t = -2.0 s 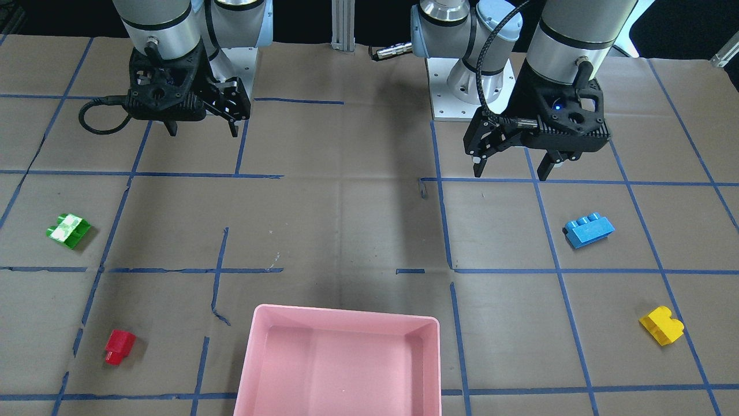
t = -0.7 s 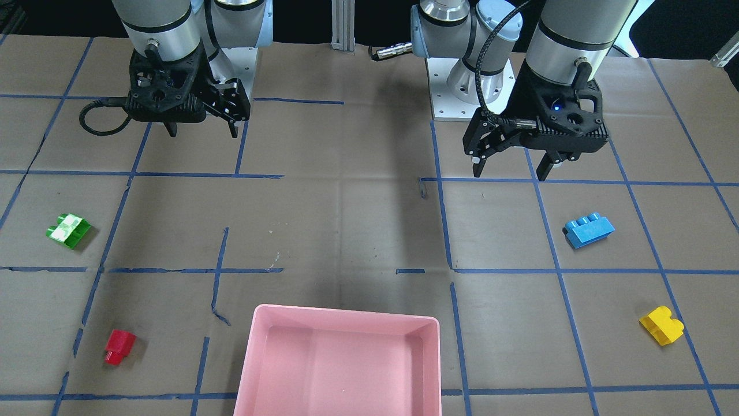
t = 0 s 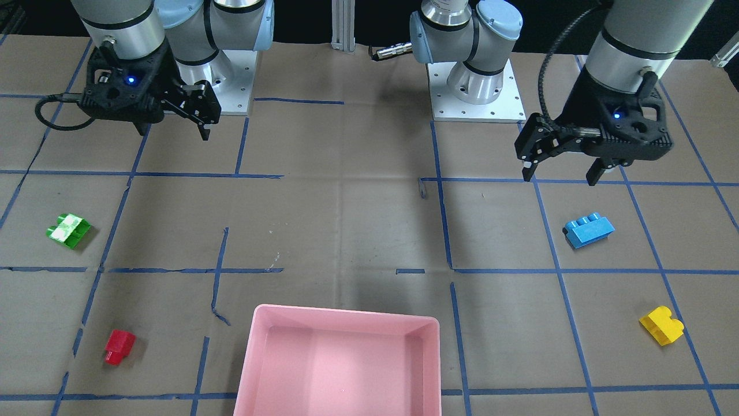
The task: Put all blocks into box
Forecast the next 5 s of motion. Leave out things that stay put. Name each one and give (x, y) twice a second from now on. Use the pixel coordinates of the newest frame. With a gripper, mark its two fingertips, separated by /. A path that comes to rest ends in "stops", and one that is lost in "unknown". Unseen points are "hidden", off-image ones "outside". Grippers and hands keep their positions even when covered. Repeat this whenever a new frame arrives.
robot's left gripper: (590, 182)/(532, 178) (689, 178)/(632, 168) (704, 168)/(653, 144) (665, 171)/(634, 135) (652, 194)/(626, 157) (629, 220)/(605, 185) (612, 237)/(590, 203) (598, 246)/(577, 214) (594, 251)/(574, 220) (591, 249)/(573, 223) (590, 248)/(576, 227)
robot's right gripper: (204, 138)/(147, 133) (152, 130)/(97, 118) (108, 149)/(55, 138) (73, 193)/(17, 190) (64, 229)/(14, 229) (71, 241)/(24, 240) (76, 234)/(32, 232) (78, 228)/(36, 225) (81, 230)/(40, 227) (83, 231)/(41, 228) (83, 230)/(50, 228)

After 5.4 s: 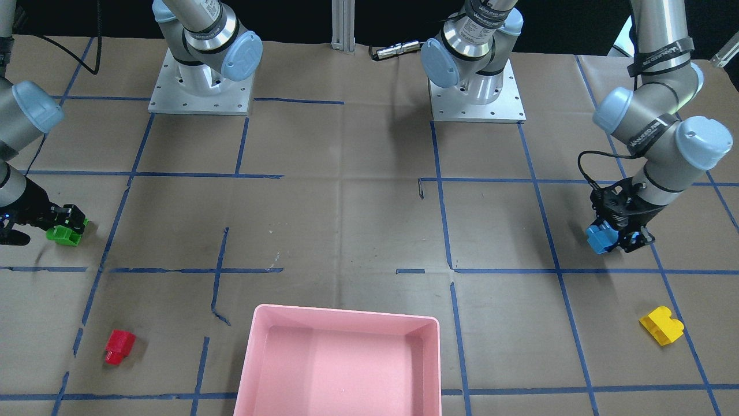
green block: (65, 233) (49, 238) (33, 243) (47, 262) (126, 314) (205, 365) (250, 387) (275, 391) (299, 395) (309, 396) (309, 396)
blue block: (606, 236) (621, 258) (635, 280) (619, 305) (532, 337) (446, 369) (408, 384) (399, 388) (390, 391) stops
robot's left gripper: (609, 248)/(594, 227) (682, 240)/(658, 216) (684, 268)/(651, 245) (639, 316)/(600, 297) (554, 346)/(513, 334) (454, 372)/(415, 364) (413, 399)/(378, 391) (412, 405)/(363, 394) (481, 388)/(422, 378) (610, 375)/(547, 365) (711, 344)/(657, 342)
robot's right gripper: (81, 230)/(54, 228) (76, 227)/(49, 225) (49, 227)/(16, 226) (55, 257)/(17, 261) (131, 296)/(97, 309) (219, 360)/(185, 376) (283, 376)/(250, 392) (311, 370)/(274, 387) (310, 362)/(261, 384) (243, 354)/(191, 376) (138, 333)/(75, 349)

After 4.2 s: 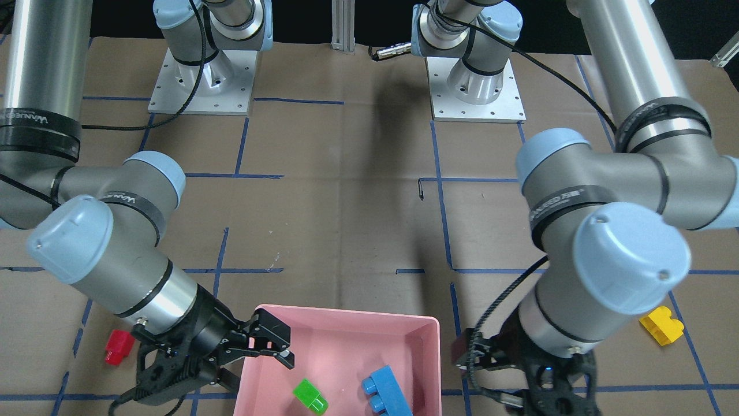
red block: (119, 347) (119, 347) (119, 347) (119, 347) (119, 347) (119, 347) (113, 347) (103, 348) (153, 333) (206, 317) (310, 333)
yellow block: (662, 326) (662, 326) (662, 326) (662, 326) (662, 326) (662, 326) (662, 326) (662, 326) (675, 327) (688, 328) (658, 354)
robot's left gripper: (528, 382)/(467, 371) (661, 367)/(600, 358) (738, 329)/(688, 331) outside outside/(722, 327) (702, 304)/(680, 329) (683, 305)/(661, 330) (677, 311)/(657, 335) (661, 314)/(647, 330) (682, 315)/(667, 331) (664, 342)/(640, 355)
robot's right gripper: (291, 363)/(241, 385) (199, 344)/(143, 366) (123, 325)/(60, 335) (134, 331)/(82, 328) (144, 334)/(97, 330) (145, 333)/(99, 328) (133, 334)/(112, 331) (121, 332)/(104, 331) (124, 311)/(106, 307) (225, 305)/(209, 298) (340, 323)/(326, 314)

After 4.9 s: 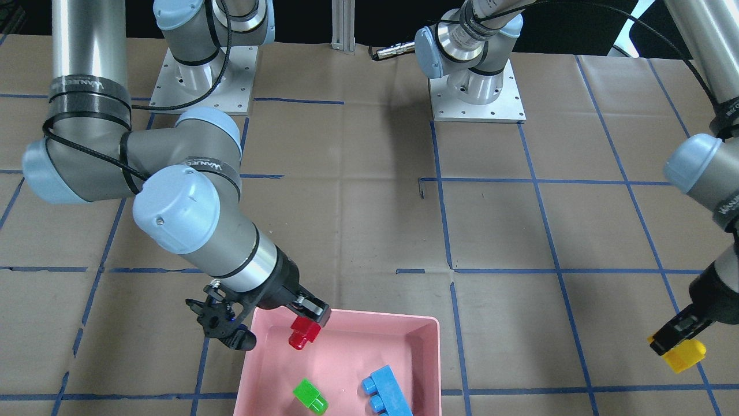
red block: (304, 332) (331, 337) (358, 341) (367, 343) stops
yellow block: (680, 351) (594, 361) (508, 371) (444, 379) (391, 387) stops
robot's left gripper: (679, 333)/(657, 348) (604, 361)/(574, 369) (527, 364)/(493, 367) (437, 370)/(402, 370) (422, 378)/(379, 381) (458, 349)/(401, 353) (491, 259)/(432, 264) (498, 196)/(440, 198) (515, 169)/(459, 163) (510, 161)/(455, 153) (512, 161)/(458, 153)
robot's right gripper: (317, 317)/(303, 309) (358, 333)/(334, 316) (321, 332)/(281, 311) (216, 300)/(165, 289) (168, 243)/(109, 238) (194, 175)/(137, 172) (239, 143)/(181, 145) (244, 126)/(188, 128) stops

